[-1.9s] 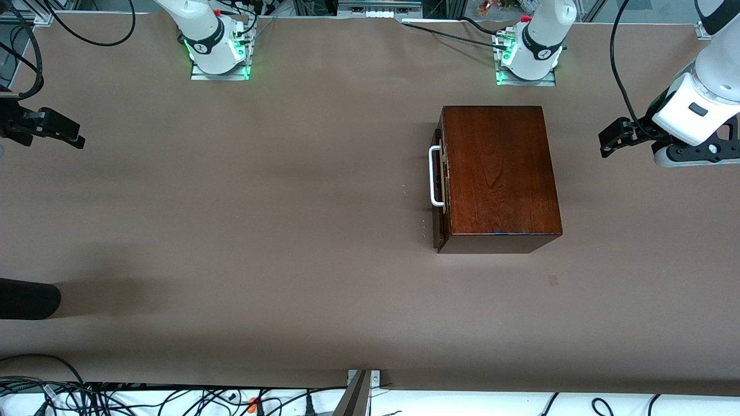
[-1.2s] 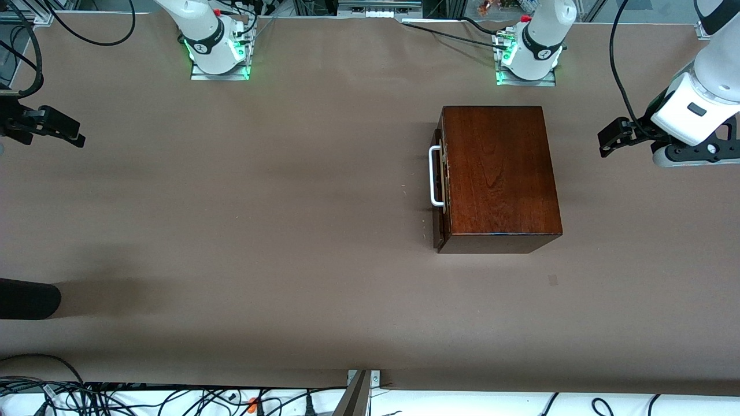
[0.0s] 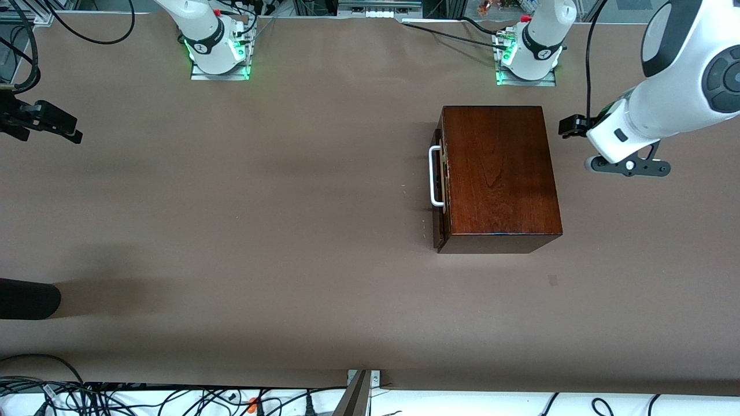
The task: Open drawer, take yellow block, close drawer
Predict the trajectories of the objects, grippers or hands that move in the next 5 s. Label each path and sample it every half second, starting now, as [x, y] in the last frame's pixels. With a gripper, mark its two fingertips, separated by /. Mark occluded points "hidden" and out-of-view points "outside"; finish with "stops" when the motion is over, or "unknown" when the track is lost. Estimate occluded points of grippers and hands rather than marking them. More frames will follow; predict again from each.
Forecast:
robot's left gripper: [567, 134]/[610, 137] [567, 135]/[610, 139] [566, 135]/[609, 139] [552, 133]/[594, 139] [491, 149]/[532, 153] [430, 163]/[468, 165] [406, 167]/[441, 167] [403, 167]/[436, 167] [404, 168]/[436, 168] [403, 171]/[434, 170] [398, 173]/[429, 171]

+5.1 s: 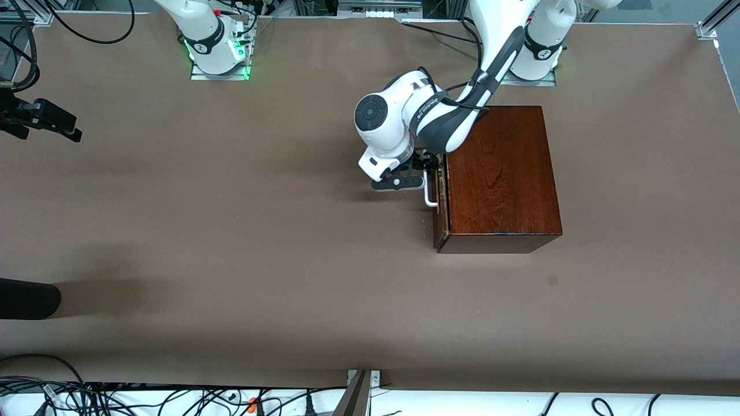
wooden drawer with white handle: [486, 178] [476, 177] [469, 177] [459, 177] [449, 177] [441, 178] stops
yellow block: hidden [443, 158] [437, 158] [427, 158] [417, 157] [409, 159] stops
robot's left gripper: [397, 173]/[428, 171] [385, 174]/[416, 172] [377, 173]/[409, 171] [370, 172]/[401, 171] [354, 171]/[386, 171] [345, 171]/[378, 171] [364, 151]/[401, 149] [473, 167]/[517, 171] [550, 171]/[596, 179] [575, 156]/[618, 167] [590, 140]/[632, 150]
robot's right gripper: [29, 135]/[77, 137] [28, 135]/[77, 137] [28, 135]/[77, 137] [28, 135]/[76, 137] [28, 134]/[77, 137] [28, 134]/[77, 137] [29, 133]/[77, 137] [79, 121]/[118, 140] [196, 88]/[220, 122] [325, 77]/[333, 113] [381, 89]/[385, 122]

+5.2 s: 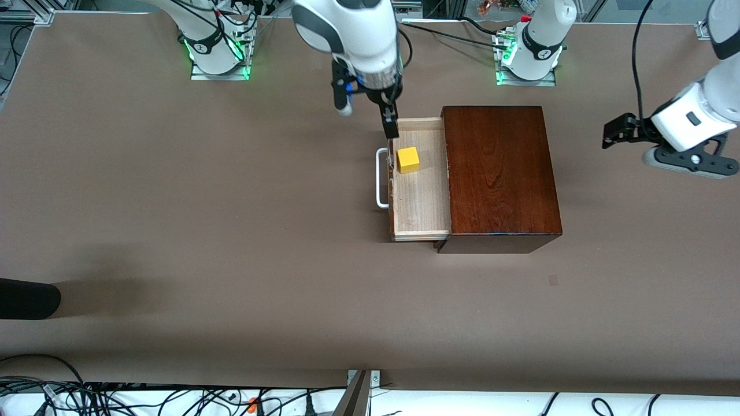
yellow block: [407, 159] [407, 159] [407, 159] [407, 151] [408, 144] [385, 141] [276, 156] [167, 172] [178, 204] [213, 240] [231, 255]
robot's left gripper: [604, 144]/[648, 153] [610, 152]/[655, 160] [611, 152]/[655, 160] [611, 152]/[655, 160] [610, 152]/[655, 160] [609, 152]/[653, 160] [611, 152]/[657, 161] [606, 152]/[652, 161] [606, 153]/[652, 161] [605, 152]/[651, 160] [556, 138]/[602, 154]
robot's right gripper: [390, 103]/[394, 135] [403, 130]/[407, 159] [404, 139]/[408, 168] [405, 144]/[409, 171] [411, 150]/[413, 167] [395, 130]/[400, 150] [265, 155]/[281, 173] [152, 163]/[174, 173] [146, 219]/[167, 222] [202, 254]/[220, 256] [230, 254]/[247, 256]

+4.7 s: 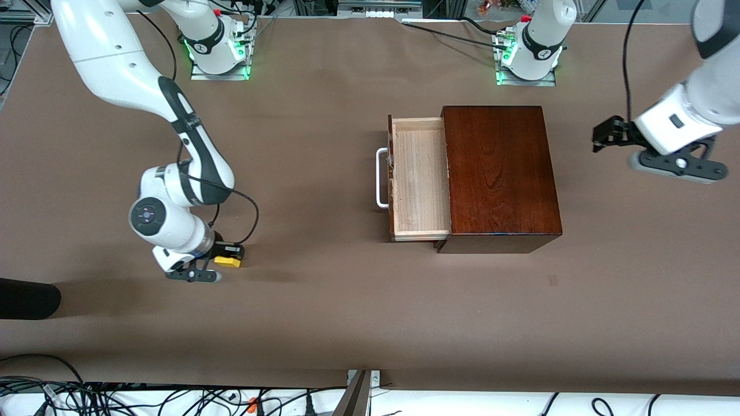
wooden drawer with white handle: [439, 178] [439, 178] [439, 178] [439, 178] [439, 178] [439, 178] [440, 178] [448, 178] [463, 178] [490, 178] [490, 178]
robot's left gripper: [597, 149]/[643, 158] [522, 129]/[563, 151] [447, 135]/[473, 167] [392, 154]/[397, 190] [367, 141]/[364, 175] [365, 148]/[361, 179] [373, 154]/[369, 185] [384, 153]/[379, 184] [401, 153]/[397, 184] [429, 162]/[428, 195] [430, 162]/[429, 195]
robot's right gripper: [220, 256]/[237, 257] [227, 254]/[247, 256] [191, 253]/[223, 256] [101, 225]/[139, 232] [38, 170]/[82, 178] [22, 141]/[69, 144] [34, 142]/[82, 144] [33, 142]/[81, 144] [35, 140]/[83, 141] [35, 139]/[82, 141] [37, 134]/[84, 135]

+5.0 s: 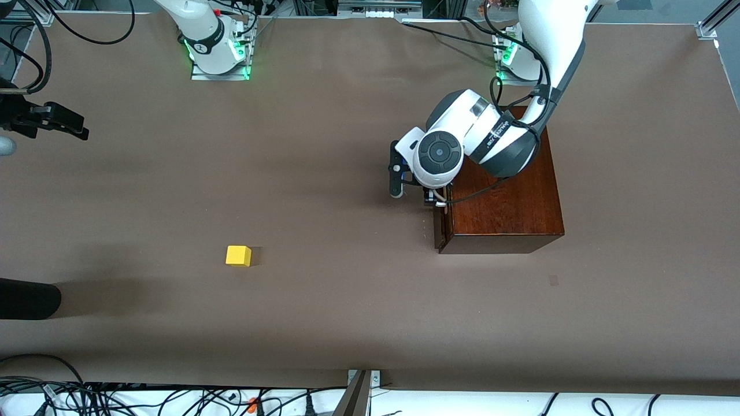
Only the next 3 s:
robot's left gripper: [430, 162]/[429, 195] [428, 145]/[428, 181] [502, 132]/[526, 168] [557, 119]/[601, 139] [617, 148]/[664, 152] [615, 154]/[662, 155] [614, 156]/[661, 157]

